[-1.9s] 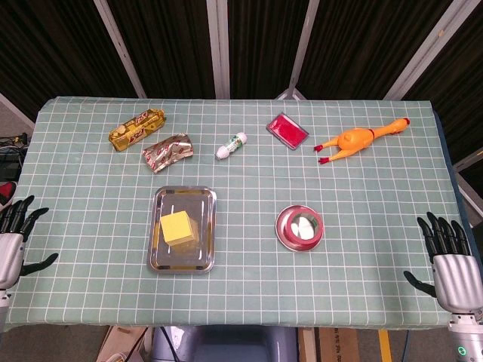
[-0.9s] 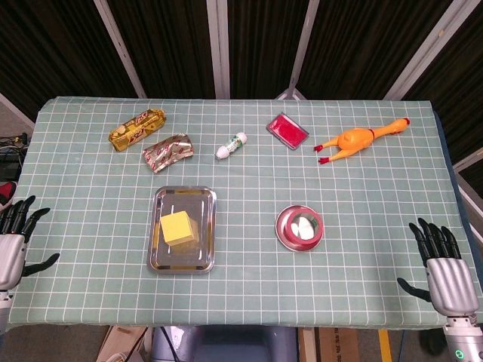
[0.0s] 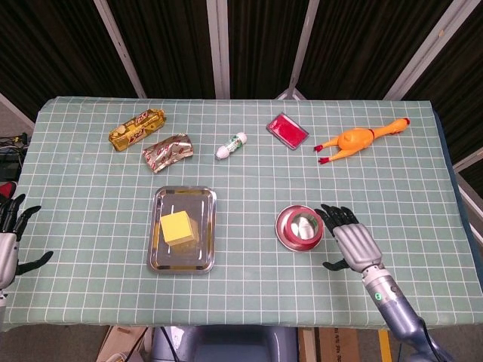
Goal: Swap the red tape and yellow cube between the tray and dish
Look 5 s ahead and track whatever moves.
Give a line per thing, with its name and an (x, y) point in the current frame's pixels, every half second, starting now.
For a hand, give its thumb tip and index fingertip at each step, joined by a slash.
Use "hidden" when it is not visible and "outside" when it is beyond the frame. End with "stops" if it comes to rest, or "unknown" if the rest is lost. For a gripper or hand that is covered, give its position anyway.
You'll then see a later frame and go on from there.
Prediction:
red tape roll: (303, 228) (303, 228) (303, 228) (301, 228) (293, 223) (261, 216) (248, 214) stops
left robot hand: (52, 252)/(41, 207) (51, 251)/(39, 206) (51, 251)/(38, 206) (52, 251)/(39, 206) (51, 251)/(37, 206) (44, 248)/(28, 203) (40, 247)/(23, 202) (50, 249)/(37, 203) (93, 246)/(94, 199) (142, 246)/(155, 202) (166, 249)/(181, 209)
right robot hand: (323, 264)/(315, 210) (312, 257)/(303, 206) (305, 252)/(296, 205) (302, 250)/(294, 208) (294, 244)/(286, 203) (262, 235)/(254, 195) (250, 234)/(239, 189) (280, 235)/(269, 183) (344, 271)/(344, 216) (374, 294)/(380, 237) (377, 292)/(385, 235)

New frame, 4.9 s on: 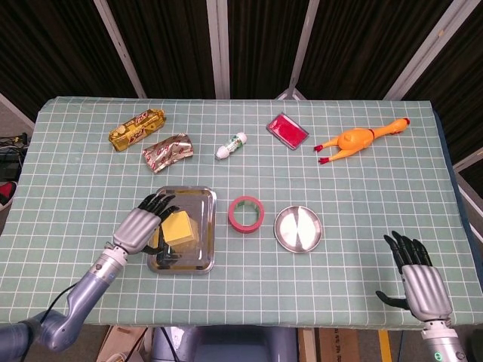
yellow cube: (177, 228) (177, 228) (183, 229) (208, 237) (240, 250) (250, 254) stops
left robot hand: (164, 249)/(179, 208) (175, 250)/(191, 212) (187, 246)/(202, 216) (212, 249)/(225, 227) (243, 266)/(259, 245) (245, 276)/(271, 249) (233, 257)/(261, 220) (222, 225)/(245, 186) (236, 229)/(256, 190) (241, 238)/(262, 200) (246, 240)/(268, 204)
right robot hand: (377, 292)/(384, 235) (378, 291)/(387, 235) (378, 290)/(390, 234) (379, 288)/(394, 232) (381, 287)/(397, 231) (383, 287)/(399, 231) (386, 287)/(403, 231) (390, 285)/(408, 231) stops

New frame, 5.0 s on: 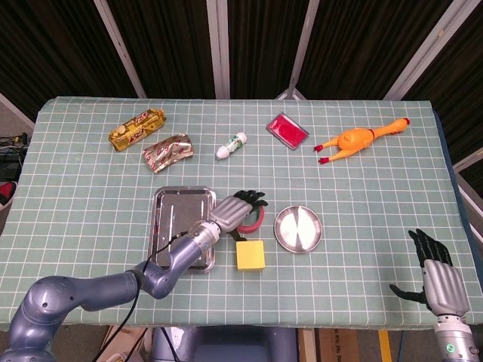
red tape roll: (246, 214) (247, 214) (208, 215) (183, 220) (178, 223) stops
yellow cube: (251, 255) (251, 255) (251, 255) (251, 255) (251, 255) (251, 255) (251, 255) (251, 256) (260, 249) (284, 231) (299, 228)
left robot hand: (246, 240)/(268, 204) (248, 235)/(265, 202) (207, 235)/(226, 202) (178, 238)/(201, 204) (154, 233)/(170, 192) (116, 233)/(118, 188) (86, 244)/(80, 199) (82, 241)/(74, 197) stops
right robot hand: (390, 285)/(409, 231) (390, 284)/(410, 230) (387, 286)/(407, 232) (386, 287)/(405, 232) (374, 287)/(384, 231) (327, 289)/(320, 233) (270, 289)/(251, 236) (248, 281)/(232, 237) (254, 265)/(244, 232) (278, 246)/(270, 214) (297, 245)/(288, 203)

